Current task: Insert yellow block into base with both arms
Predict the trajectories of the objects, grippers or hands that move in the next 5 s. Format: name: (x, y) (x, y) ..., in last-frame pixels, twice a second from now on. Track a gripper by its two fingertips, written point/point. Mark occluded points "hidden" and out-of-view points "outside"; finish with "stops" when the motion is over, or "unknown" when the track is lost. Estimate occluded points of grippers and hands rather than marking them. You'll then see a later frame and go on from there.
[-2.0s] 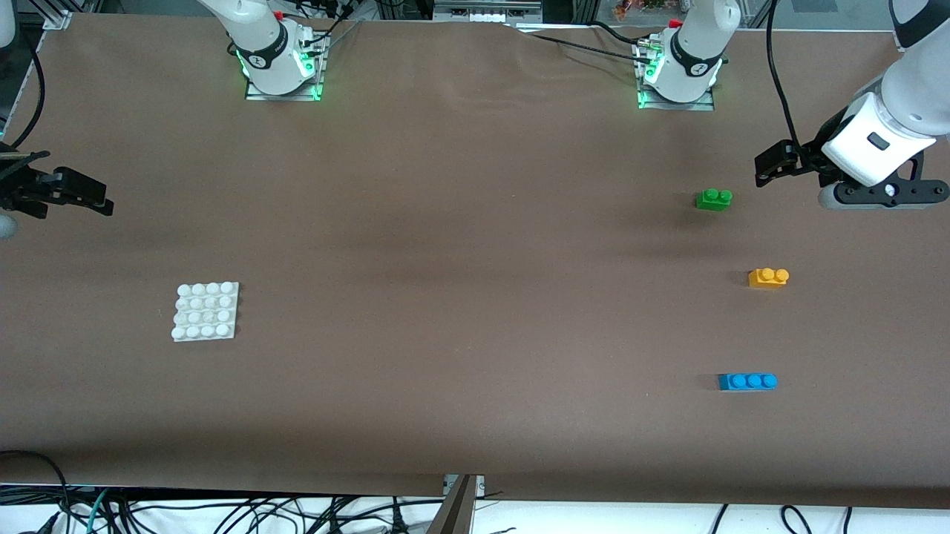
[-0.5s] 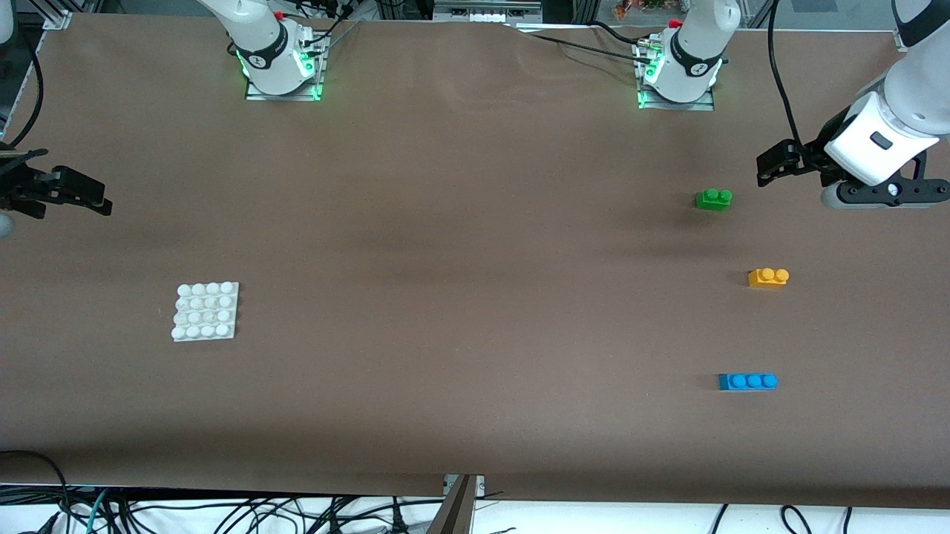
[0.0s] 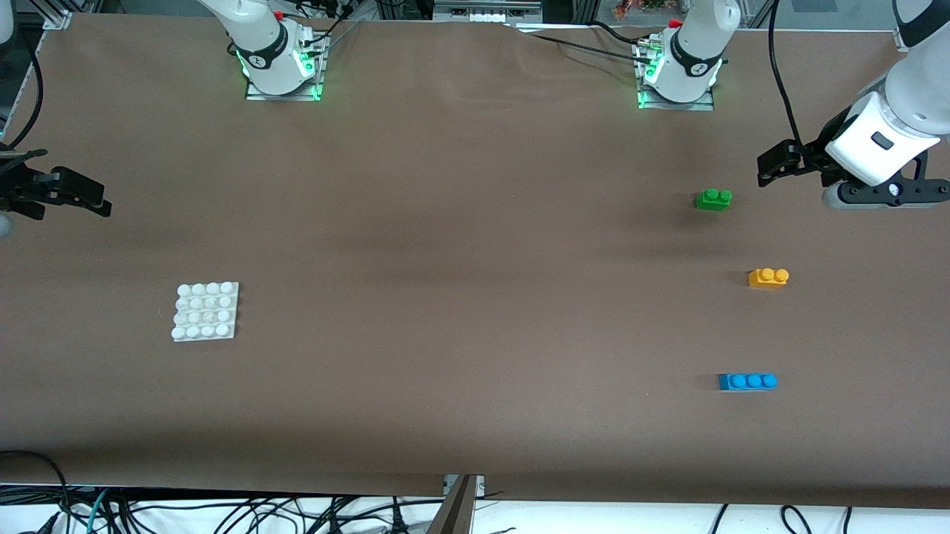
robot's right gripper: (45, 213)/(106, 210) (45, 213)/(105, 211) (44, 213)/(105, 211) (44, 213)/(105, 211) (48, 216)/(108, 213) (90, 254)/(143, 253) (138, 305)/(183, 305) (169, 320)/(210, 320) (174, 318)/(214, 319) (170, 314)/(210, 315) (170, 312)/(210, 313)

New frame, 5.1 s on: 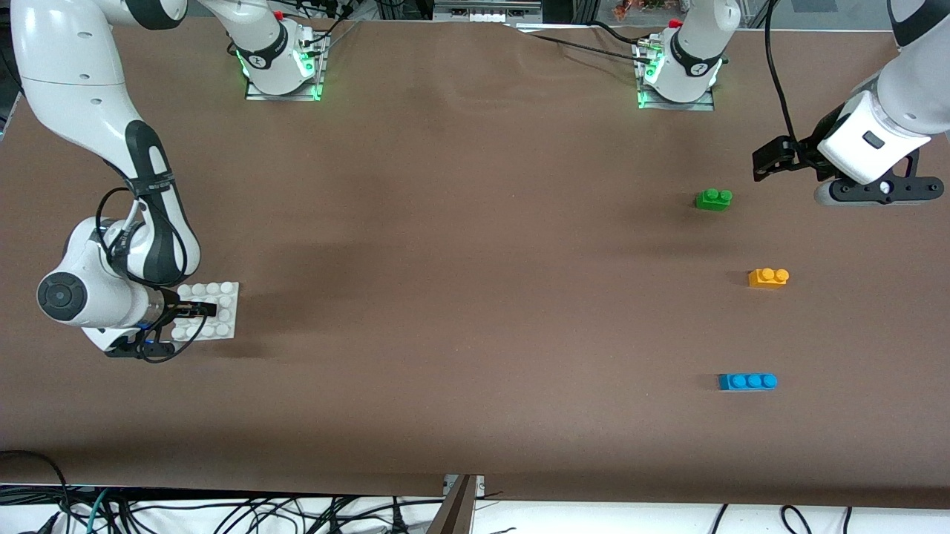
white studded base plate: (206, 311) (206, 311) (207, 312) (209, 313) (212, 315) (255, 323) (308, 327) (363, 314) (414, 304) (456, 295) (477, 285)
robot's right gripper: (170, 312)/(210, 312) (170, 312)/(210, 311) (174, 313)/(214, 311) (174, 313)/(214, 311) (181, 316)/(220, 316) (224, 323)/(263, 326) (276, 326)/(315, 330) (333, 313)/(372, 317) (386, 301)/(425, 304) (427, 293)/(464, 297) (450, 284)/(487, 287)

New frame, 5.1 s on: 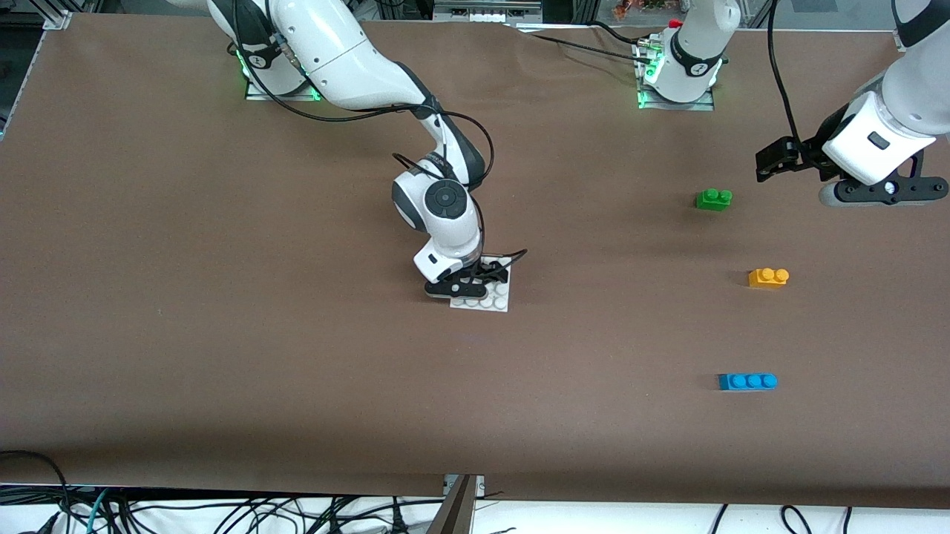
robot's left gripper: (760, 176)/(819, 174) (760, 176)/(819, 174) (760, 176)/(819, 174) (761, 176)/(819, 174) (762, 176)/(820, 174) (762, 178)/(819, 176) (775, 231)/(828, 235) (794, 276)/(842, 282) (751, 275)/(791, 280) (751, 277)/(789, 281) (759, 282)/(787, 285)
robot's right gripper: (451, 284)/(488, 286) (462, 280)/(499, 280) (465, 279)/(502, 278) (469, 282)/(508, 281) (434, 293)/(477, 294) (308, 325)/(356, 326) (201, 305)/(257, 305) (94, 254)/(155, 256) (32, 222)/(95, 228) (13, 208)/(79, 206) (26, 205)/(91, 202)

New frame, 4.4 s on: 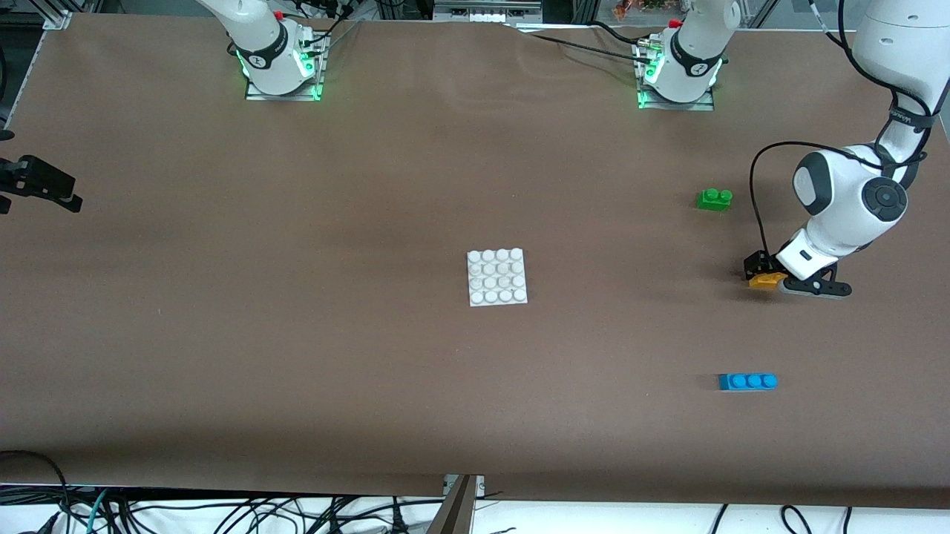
yellow block: (767, 277) (769, 278) (770, 279) hidden hidden hidden (504, 268) stops
robot's left gripper: (750, 277)/(789, 281) (758, 280)/(785, 283) (752, 273)/(783, 278) (670, 261)/(703, 263) (531, 248)/(563, 245) (499, 274)/(528, 271) (487, 265)/(514, 263) (483, 267)/(510, 266) stops
robot's right gripper: (10, 207)/(75, 206) (26, 205)/(91, 202) stops

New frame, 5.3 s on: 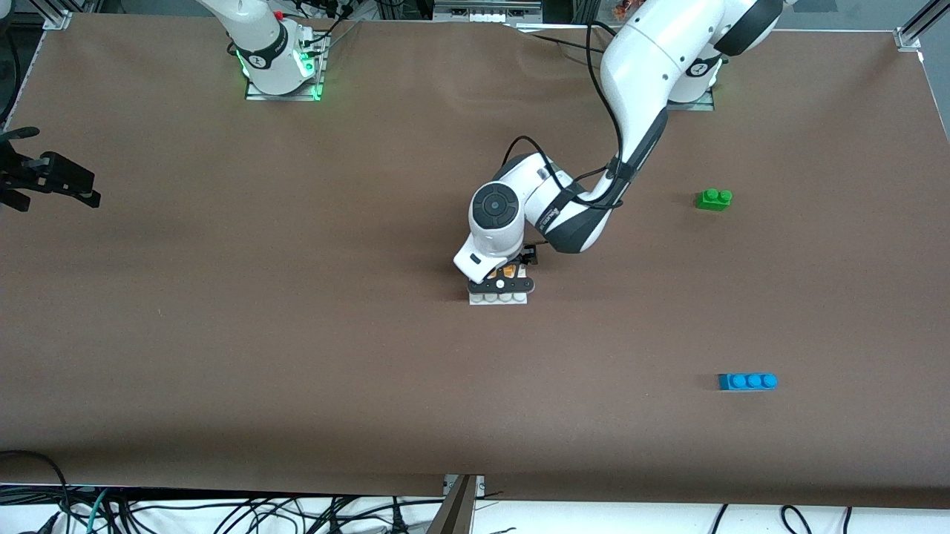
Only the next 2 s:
robot's left gripper: (481, 265)/(520, 263) (543, 262)/(590, 252) (663, 226)/(719, 219) (781, 185)/(841, 183) (767, 173)/(825, 174)

